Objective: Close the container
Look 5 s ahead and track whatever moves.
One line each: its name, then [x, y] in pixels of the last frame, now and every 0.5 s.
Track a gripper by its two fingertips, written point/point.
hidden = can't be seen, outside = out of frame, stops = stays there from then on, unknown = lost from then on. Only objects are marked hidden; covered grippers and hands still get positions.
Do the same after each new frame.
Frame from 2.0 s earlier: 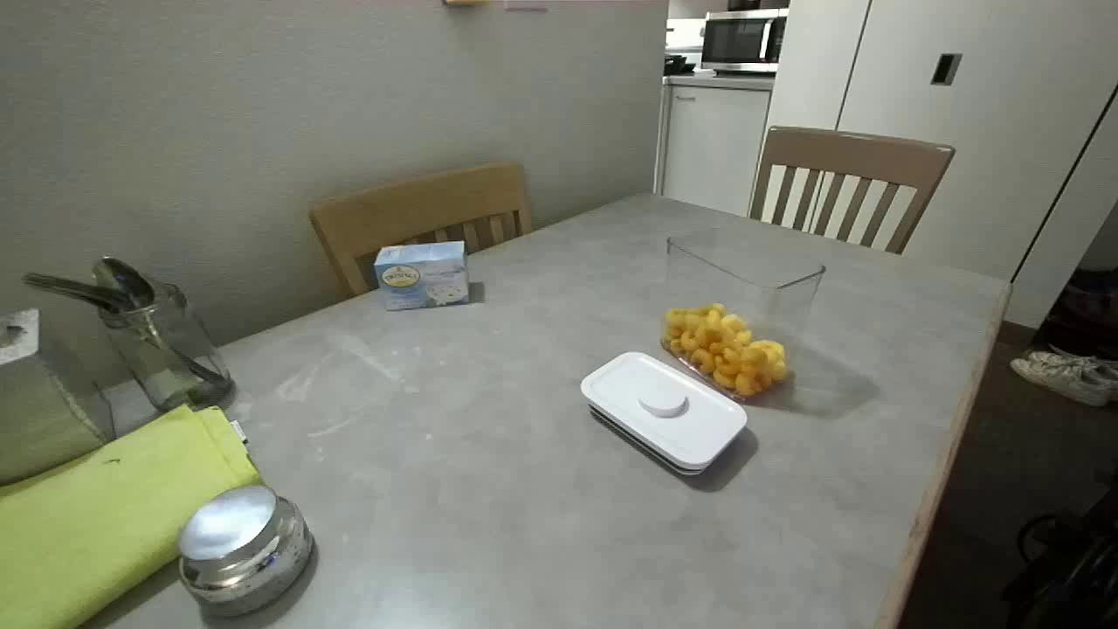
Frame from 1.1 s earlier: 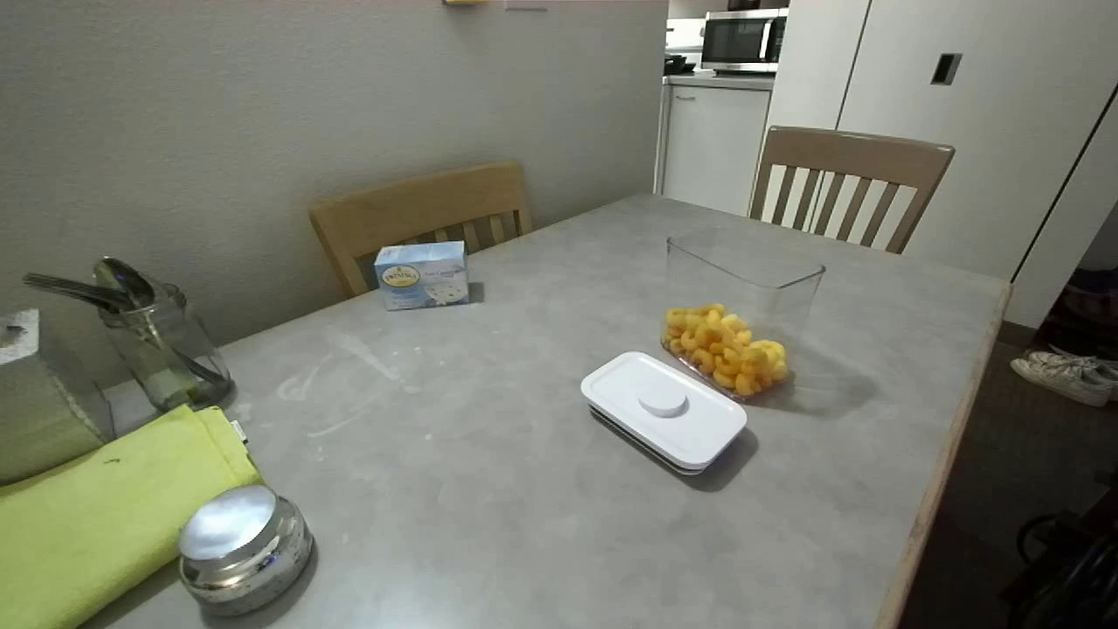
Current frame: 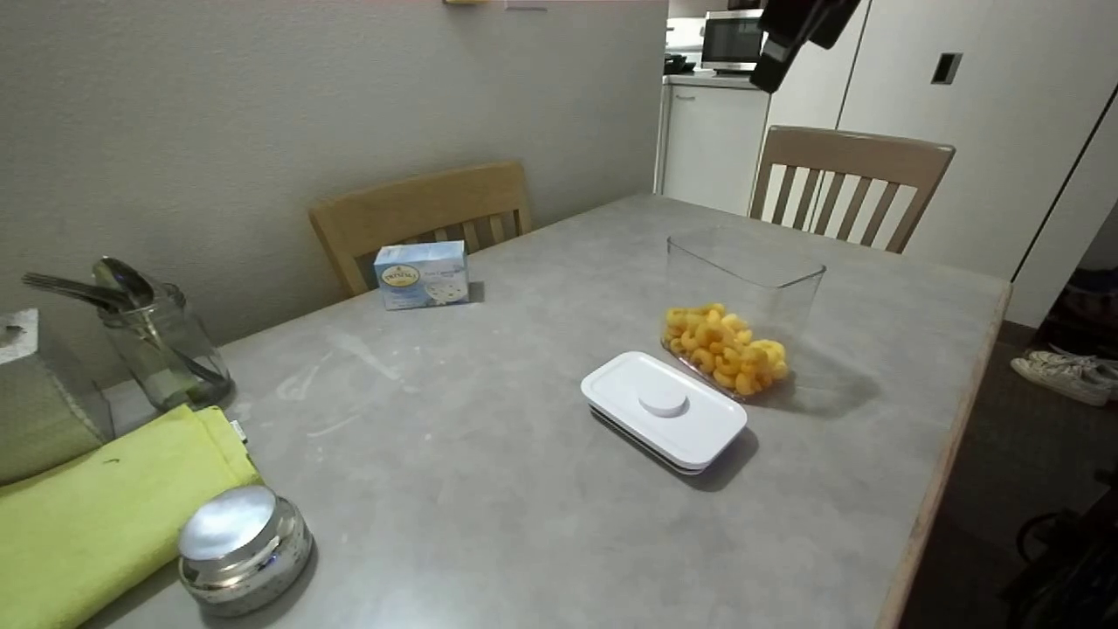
gripper: [813, 40]/[763, 82] [806, 65]/[752, 99] [770, 170]/[718, 191] [717, 235]/[674, 256] [706, 302]/[668, 334] [690, 321]/[649, 360] [685, 343]/[643, 388] [684, 335]/[642, 379] [690, 366]/[644, 411] [680, 373]/[633, 416] [666, 379]/[633, 408]

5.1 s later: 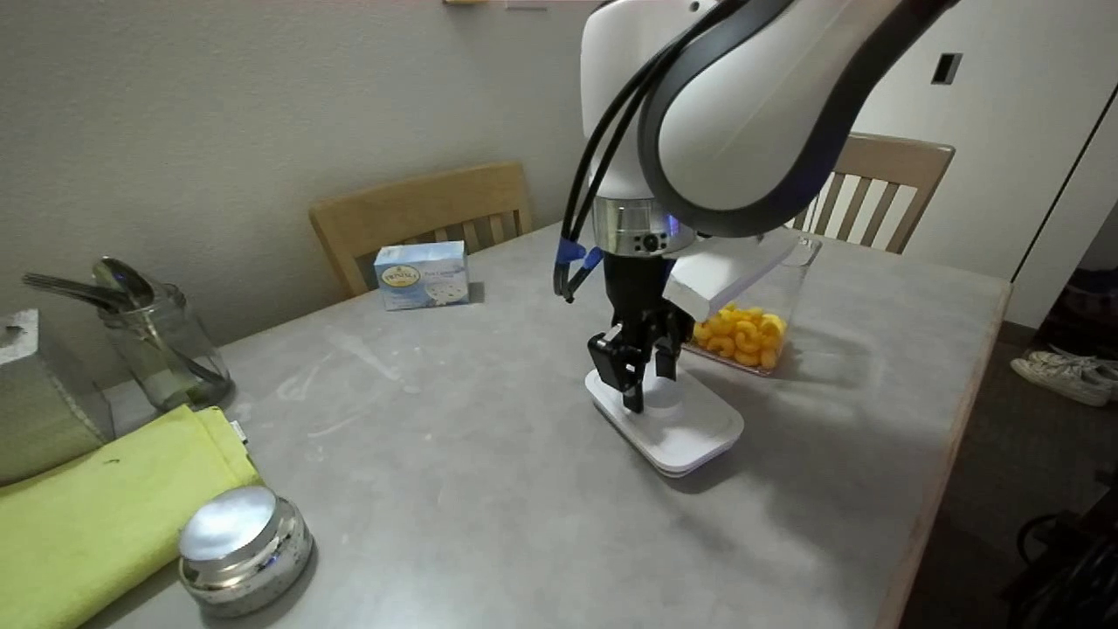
white plastic lid: [664, 414] [663, 412] [655, 377] [658, 293] [675, 206] [710, 162] [742, 141] [739, 173] [731, 214] [737, 228] [748, 232]
gripper: [661, 380]/[633, 404] [660, 380]/[633, 403] [647, 344]/[627, 370] [645, 266]/[638, 292] [662, 175]/[659, 197] [702, 135]/[699, 153] [728, 116]/[729, 136] [722, 146]/[726, 163] [714, 204]/[713, 218] [720, 199]/[718, 213] [735, 196]/[734, 210]

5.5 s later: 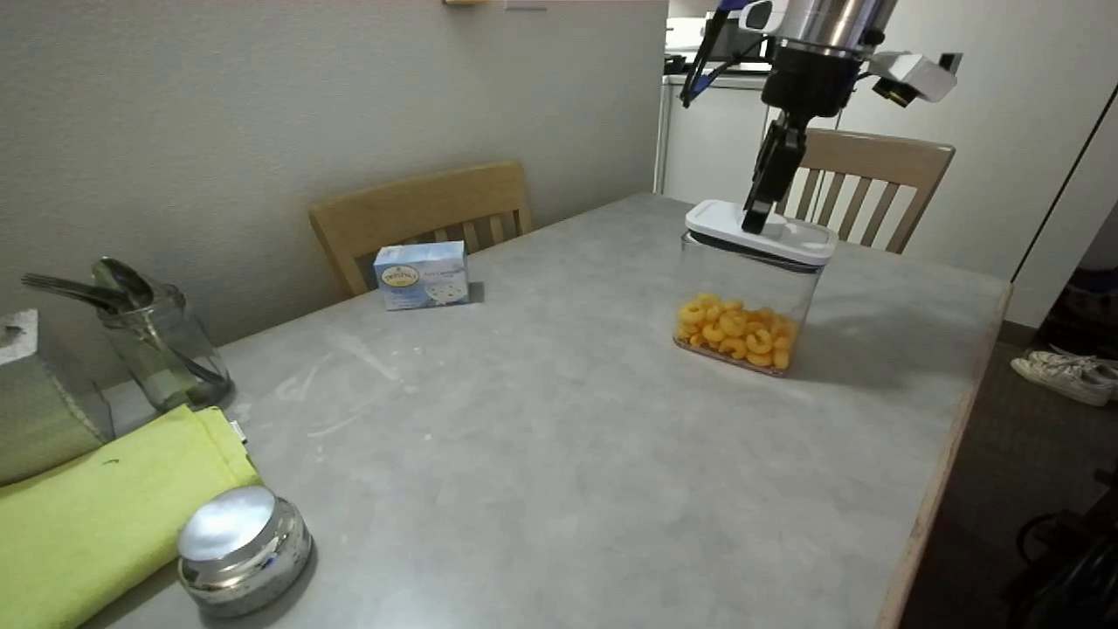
gripper: [750, 214]/[751, 229] [755, 225]/[758, 241] [761, 202]/[769, 230] [789, 170]/[801, 197] [800, 177]/[809, 198] [807, 206]/[810, 213] [803, 236]/[803, 237] [786, 241]/[786, 241] [779, 227]/[779, 227] [761, 212]/[761, 212] [753, 221]/[753, 222]

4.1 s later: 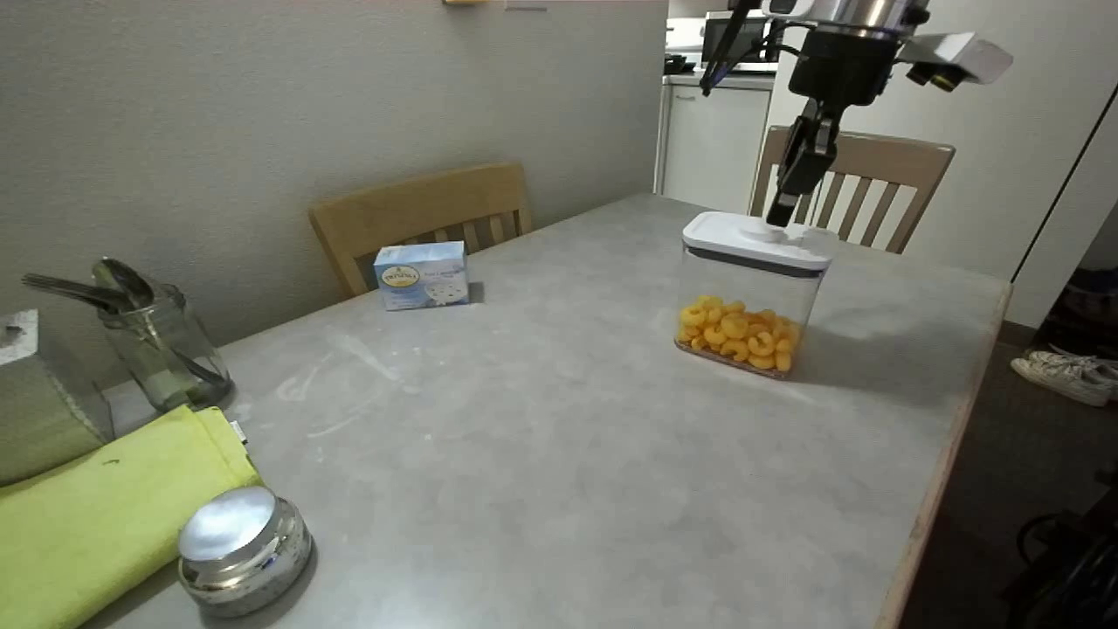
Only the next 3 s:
gripper: [775, 222]/[775, 222] [757, 212]/[757, 212] [752, 224]/[752, 224] [755, 232]/[755, 233] [755, 232]/[755, 232] [762, 213]/[762, 213] [766, 183]/[771, 197]

